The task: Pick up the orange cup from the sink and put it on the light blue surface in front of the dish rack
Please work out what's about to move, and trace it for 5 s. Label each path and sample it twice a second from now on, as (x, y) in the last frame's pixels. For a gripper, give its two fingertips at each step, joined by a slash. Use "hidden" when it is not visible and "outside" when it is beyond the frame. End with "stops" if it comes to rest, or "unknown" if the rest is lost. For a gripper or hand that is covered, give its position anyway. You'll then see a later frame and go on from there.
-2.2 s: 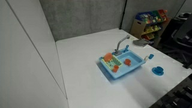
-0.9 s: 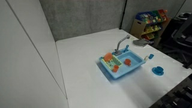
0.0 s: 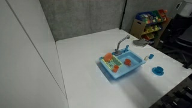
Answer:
gripper: (171, 42)/(161, 46) (161, 45)/(151, 48) (157, 46)/(148, 49) (157, 47)/(148, 50) (153, 47)/(144, 50) (147, 47)/(138, 49) (142, 49)/(134, 52) (140, 55)/(132, 57) (136, 57)/(129, 60) (132, 56)/(125, 59) (132, 56)/(125, 59)

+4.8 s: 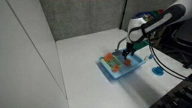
orange cup with handle: (128, 62) (128, 62) (128, 62) (128, 62) (128, 62) (127, 62) (127, 62) (127, 62) (130, 58) (133, 55) (135, 56)
gripper: (132, 56)/(125, 59) (131, 56)/(124, 59) (131, 59)/(124, 62) (130, 61)/(124, 64) (130, 61)/(124, 64) (129, 61)/(123, 64) (127, 61)/(123, 63) (125, 62)/(124, 62) (127, 58)/(126, 58) (132, 56)/(132, 56) (136, 56)/(136, 57)

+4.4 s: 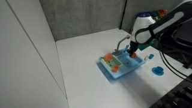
orange cup with handle: (133, 55) (134, 56) (136, 56) (135, 58) (133, 60) (132, 62) (130, 63) (128, 64) (127, 65) (125, 66) (125, 66)
gripper: (131, 56)/(131, 56) (136, 56)/(136, 57) (136, 57)/(136, 57) (132, 59)/(132, 60) (132, 62)/(132, 62) (131, 64)/(131, 64) (129, 64)/(129, 65) (128, 66)/(128, 66) (126, 67)/(126, 67) (126, 68)/(126, 68) (125, 66)/(125, 70)

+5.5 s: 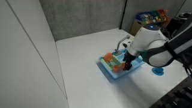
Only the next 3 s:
gripper: (124, 61)/(124, 69) (129, 57)/(127, 64) (140, 55)/(136, 60) (154, 52)/(148, 57) (172, 47)/(164, 50) (189, 42)/(180, 45) outside/(189, 42)

